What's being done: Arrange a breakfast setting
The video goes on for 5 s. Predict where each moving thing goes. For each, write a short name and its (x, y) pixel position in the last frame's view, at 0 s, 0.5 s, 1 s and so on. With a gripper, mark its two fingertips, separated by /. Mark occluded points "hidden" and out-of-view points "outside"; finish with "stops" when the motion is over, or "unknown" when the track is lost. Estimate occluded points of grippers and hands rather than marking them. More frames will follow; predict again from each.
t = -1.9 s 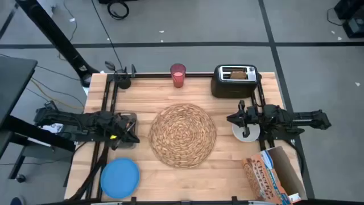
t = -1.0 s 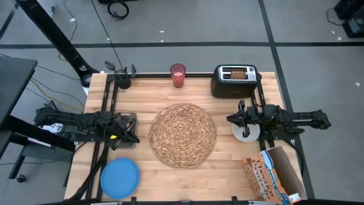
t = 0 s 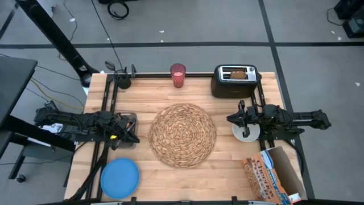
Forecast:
white bowl: (246, 129) (246, 129) (246, 129) (246, 129) (246, 129) (246, 129) (246, 129) (240, 129) (212, 128) (183, 127) (183, 128)
robot's left gripper: (140, 142)/(140, 142) (140, 142)/(140, 142) (140, 142)/(140, 142) (140, 142)/(140, 142) (143, 134)/(143, 135) (143, 113)/(143, 113) (141, 110)/(140, 110) (138, 110)/(138, 110) (143, 111)/(143, 111) (136, 124)/(136, 125) (137, 139)/(137, 140)
robot's right gripper: (226, 119)/(226, 117) (226, 119)/(226, 117) (231, 107)/(231, 106) (225, 108)/(225, 108) (221, 127)/(222, 126) (224, 131)/(230, 129) (231, 134)/(238, 131) (232, 132)/(233, 132) (211, 134)/(211, 134) (190, 140)/(190, 140) (191, 141)/(190, 140)

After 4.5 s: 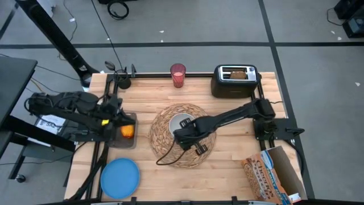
orange Cheerios cereal box: (272, 178) (272, 178) (272, 178) (272, 178) (272, 178) (272, 178) (272, 178) (273, 178) (273, 178) (266, 175) (233, 148)
robot's left gripper: (136, 124)/(136, 125) (137, 139)/(137, 140) (139, 136)/(139, 136) (149, 123)/(149, 125) (167, 118)/(167, 127) (174, 122)/(175, 131) (174, 136)/(172, 146) (166, 155)/(163, 166) (166, 155)/(163, 166) (165, 149)/(162, 160) (157, 145)/(154, 155)
robot's right gripper: (190, 140)/(190, 140) (191, 141)/(190, 140) (192, 145)/(189, 140) (198, 134)/(200, 127) (239, 160)/(243, 156) (281, 189)/(288, 185) (278, 194)/(286, 190) (278, 189)/(286, 185) (268, 183)/(275, 180) (265, 178)/(266, 178) (233, 149)/(233, 149)

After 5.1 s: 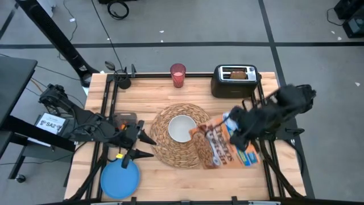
orange Cheerios cereal box: (225, 141) (217, 121) (209, 101) (216, 89) (222, 88) (220, 92) stops
robot's left gripper: (157, 145)/(154, 155) (164, 126)/(163, 134) (166, 113)/(166, 120) (166, 107)/(167, 114) (185, 103)/(189, 109) (186, 105)/(190, 111) (185, 90)/(189, 100) (194, 77)/(195, 88) (199, 80)/(199, 91) (205, 78)/(205, 89) (206, 86)/(203, 96)
robot's right gripper: (230, 142)/(230, 142) (216, 99)/(216, 99) (217, 84)/(217, 84) (237, 88)/(237, 88) (239, 93)/(239, 93) (230, 96)/(230, 94) (225, 97)/(227, 90) (241, 88)/(245, 79) (245, 106)/(248, 97) (240, 111)/(242, 101) (238, 107)/(241, 97)

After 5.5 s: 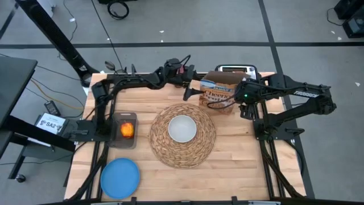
orange Cheerios cereal box: (222, 92) (224, 91) (224, 89) (223, 89) (219, 89) (214, 87) (211, 81) (199, 69) (183, 51) (180, 46) (182, 44)
robot's left gripper: (207, 83)/(205, 94) (209, 90)/(207, 100) (206, 81)/(205, 92) (203, 82)/(203, 92) (206, 82)/(206, 92) (208, 86)/(207, 96) (207, 80)/(206, 85) (183, 58)/(183, 63) (164, 47)/(163, 53) (164, 46)/(164, 52) (172, 48)/(172, 54)
robot's right gripper: (239, 107)/(241, 97) (238, 108)/(241, 98) (244, 102)/(249, 94) (247, 87)/(250, 77) (240, 88)/(242, 79) (231, 88)/(234, 79) (234, 87)/(240, 77) (239, 92)/(240, 81) (220, 81)/(220, 67) (214, 77)/(212, 58) (215, 72)/(213, 56)

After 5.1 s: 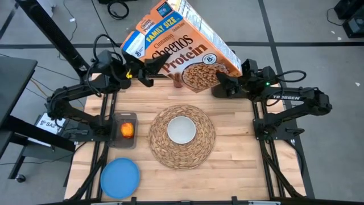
orange Cheerios cereal box: (182, 44) (199, 44) (207, 80) (216, 104) (217, 112) (215, 116) stops
robot's left gripper: (171, 48)/(171, 55) (164, 53)/(162, 67) (151, 78)/(153, 86) (147, 91)/(153, 98) (156, 98)/(162, 103) (162, 105)/(167, 111) (162, 106)/(167, 112) (162, 105)/(167, 112) (161, 105)/(166, 112) (160, 100)/(166, 106) (160, 98)/(166, 104)
robot's right gripper: (217, 71)/(214, 56) (234, 71)/(231, 55) (240, 94)/(234, 82) (241, 110)/(236, 99) (240, 117)/(236, 107) (236, 117)/(233, 108) (235, 115)/(233, 106) (234, 115)/(232, 105) (232, 116)/(229, 106) stops

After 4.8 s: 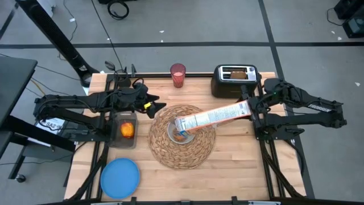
orange Cheerios cereal box: (213, 117) (212, 117) (212, 113) (216, 114) (219, 112) (221, 113) (225, 108) (239, 83) (232, 55) (207, 42) (186, 45)
robot's left gripper: (160, 98)/(166, 104) (160, 98)/(166, 104) (160, 98)/(166, 104) (160, 99)/(166, 104) (163, 97)/(168, 102) (162, 89)/(165, 94) (158, 77)/(159, 83) (142, 55)/(143, 65) (161, 63)/(162, 78) (173, 63)/(174, 80) (181, 62)/(182, 78)
robot's right gripper: (233, 119)/(228, 108) (232, 118)/(228, 108) (231, 116)/(228, 105) (236, 117)/(232, 106) (239, 116)/(236, 105) (242, 117)/(239, 107) (246, 114)/(244, 103) (263, 99)/(260, 88) (270, 75)/(264, 64) (242, 63)/(237, 52) (221, 65)/(217, 54)

